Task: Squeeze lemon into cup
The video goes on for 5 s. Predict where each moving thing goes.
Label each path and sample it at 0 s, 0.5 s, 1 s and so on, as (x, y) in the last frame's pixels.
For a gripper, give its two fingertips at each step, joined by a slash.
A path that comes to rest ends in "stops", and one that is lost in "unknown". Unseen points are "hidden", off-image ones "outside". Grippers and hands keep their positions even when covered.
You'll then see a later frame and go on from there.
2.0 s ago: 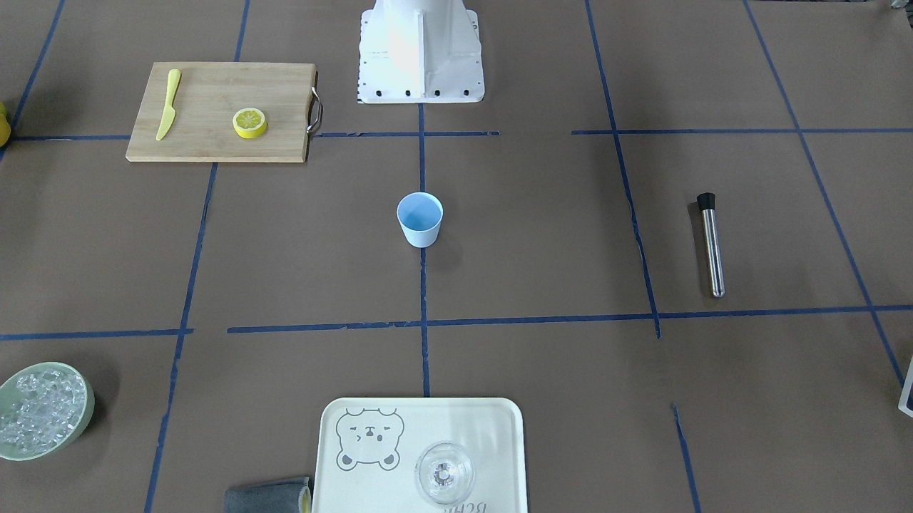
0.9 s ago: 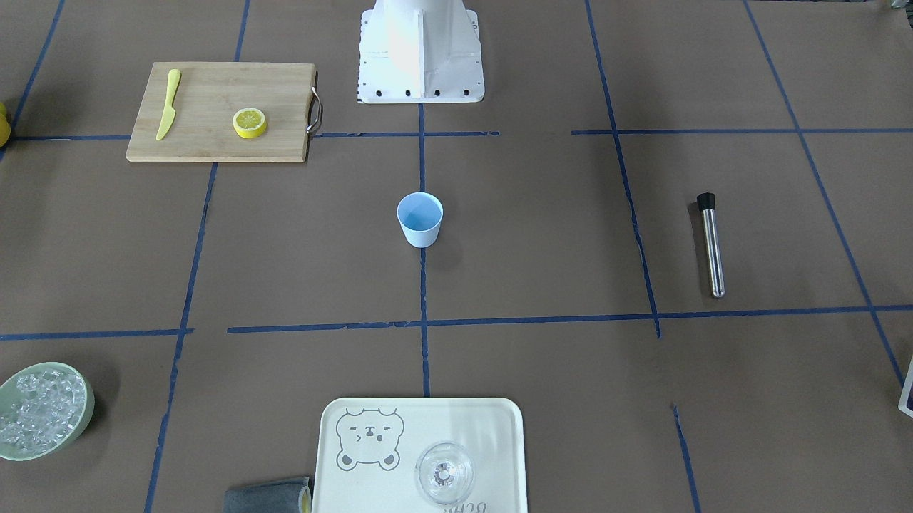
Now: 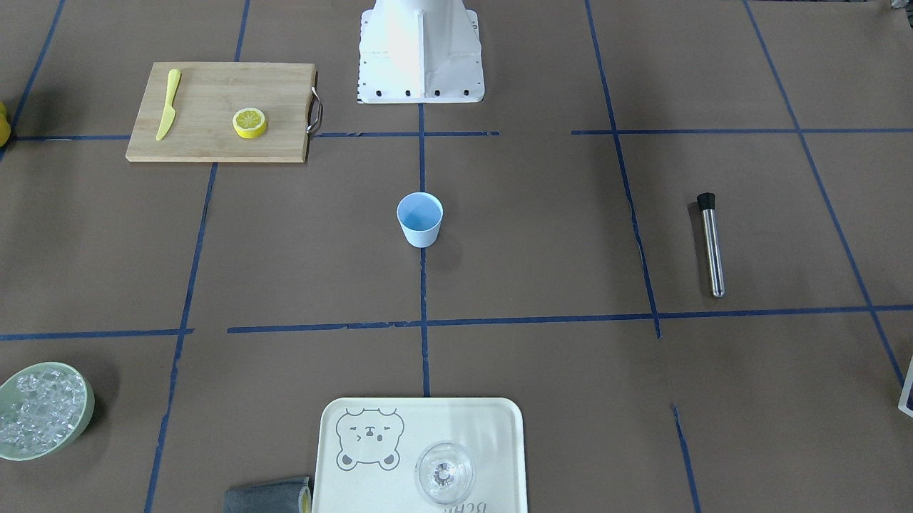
robot's right gripper: outside outside (66, 171)/outside (197, 149)/(139, 167) (260, 133)/(208, 144) (273, 127)/(223, 135) stops

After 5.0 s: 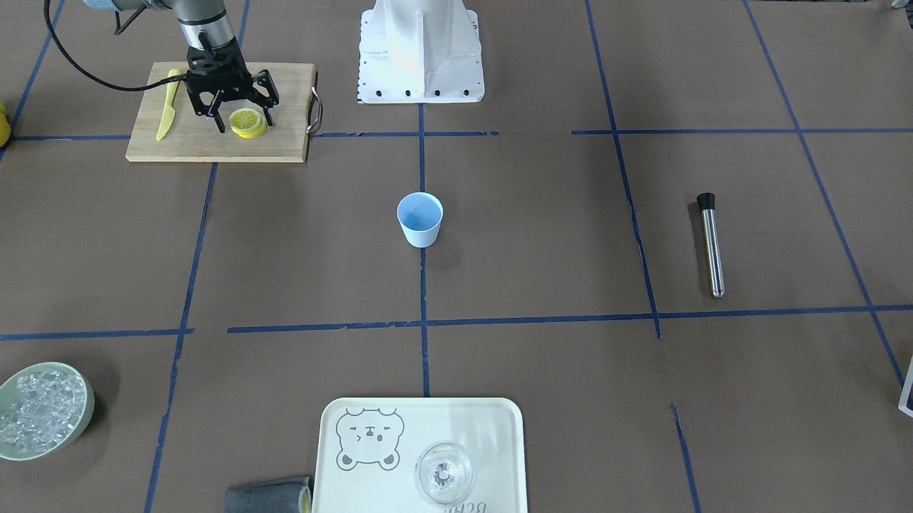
yellow lemon half: (248, 124) (248, 123) (248, 123) (251, 111) (277, 107) (324, 114) (395, 135) (405, 163) (415, 190) (421, 208) (421, 214)
robot's right gripper: (271, 128)/(226, 134) (272, 128)/(229, 134) (267, 131)/(236, 135) (269, 120)/(237, 125) (303, 117)/(270, 120) (364, 107)/(328, 109) (414, 149)/(374, 149) (443, 208)/(405, 206) (439, 223)/(402, 221) stops

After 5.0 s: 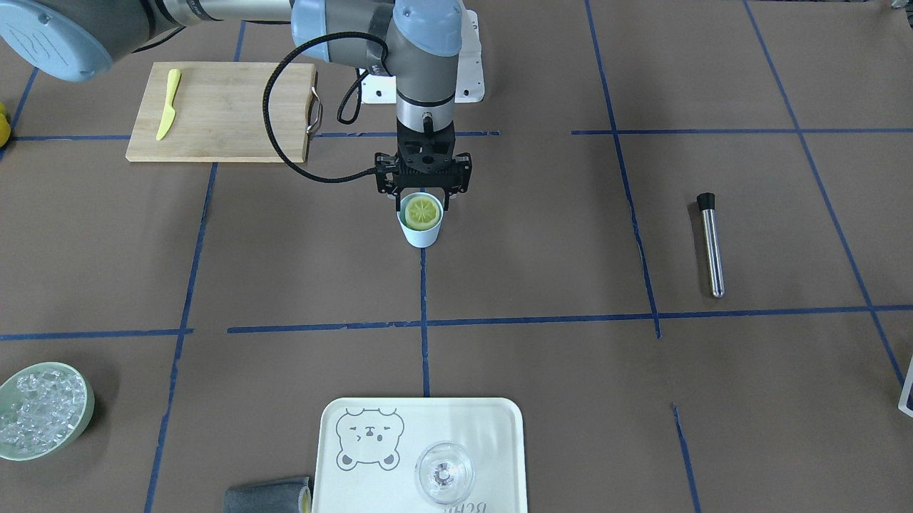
robot's left gripper: outside outside outside outside/(880, 152) outside/(869, 181) outside/(874, 201) outside/(867, 223) (864, 272)/(802, 243) (805, 284)/(752, 266) (766, 288)/(722, 278) (738, 290)/(706, 284)
robot's right gripper: (443, 219)/(402, 219) (451, 214)/(395, 214) (398, 228)/(339, 234) (209, 223)/(141, 240) outside outside outside stops

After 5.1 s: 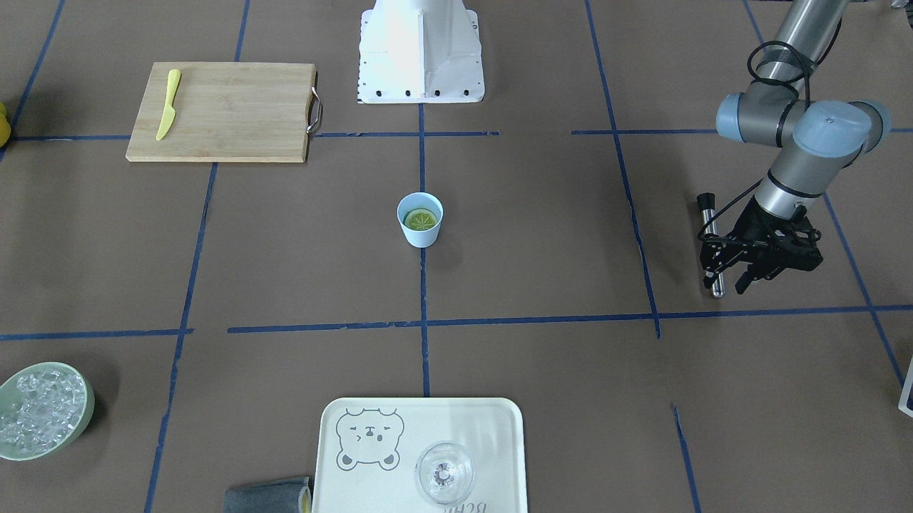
steel muddler with black tip: (710, 244) (710, 244) (710, 244) (708, 243) (689, 240) (671, 237) (642, 229) (586, 209) (530, 188) (473, 178) (415, 180)
robot's left gripper: (737, 291)/(707, 286) (734, 291)/(706, 287) (728, 290)/(703, 286) (726, 290)/(703, 286) (720, 289)/(705, 287) (692, 288)/(677, 283) (641, 264)/(625, 252) (594, 228)/(580, 211) (518, 188)/(506, 170) (450, 167)/(440, 150) (400, 171)/(391, 155)

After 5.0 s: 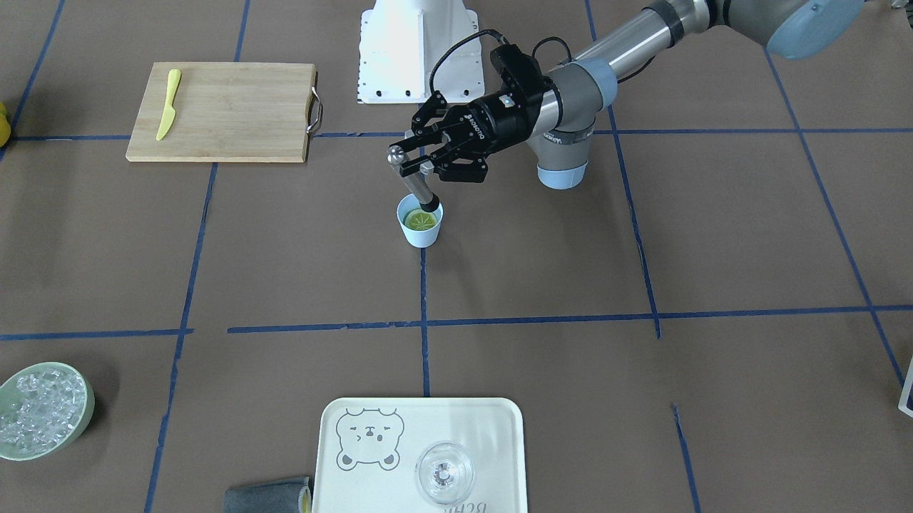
steel muddler with black tip: (415, 180) (413, 193) (416, 196) (415, 197) (413, 202) (425, 209) (514, 222) (603, 235) (671, 245) (688, 245) (694, 246)
robot's left gripper: (400, 171)/(391, 155) (395, 190)/(385, 175) (399, 199)/(389, 185) (394, 186)/(384, 171) (386, 179)/(374, 163) (406, 235)/(392, 223) (476, 278)/(460, 270) (606, 290)/(589, 285) (687, 282)/(669, 281) (709, 284)/(692, 285) (712, 288)/(692, 289)

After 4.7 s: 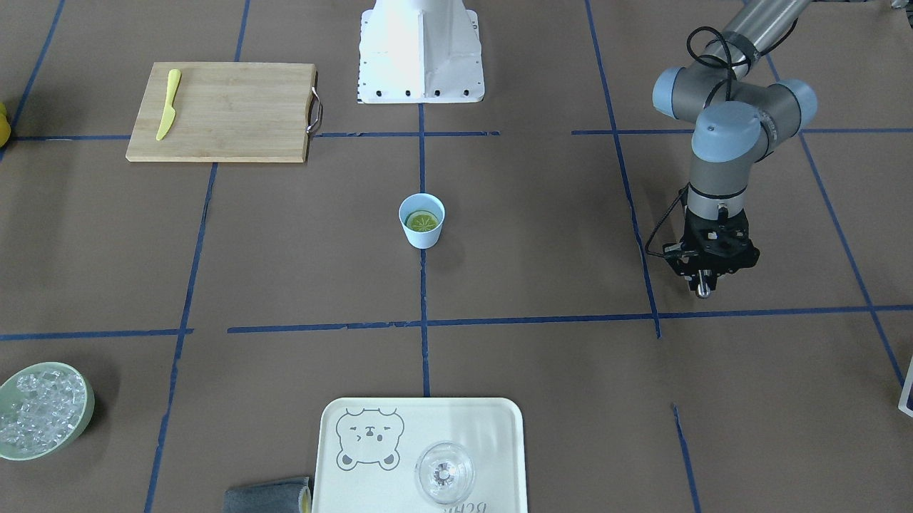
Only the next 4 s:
robot's left gripper: (710, 288)/(694, 288) (717, 287)/(685, 288) (754, 278)/(695, 273) outside/(860, 240) outside outside outside outside outside

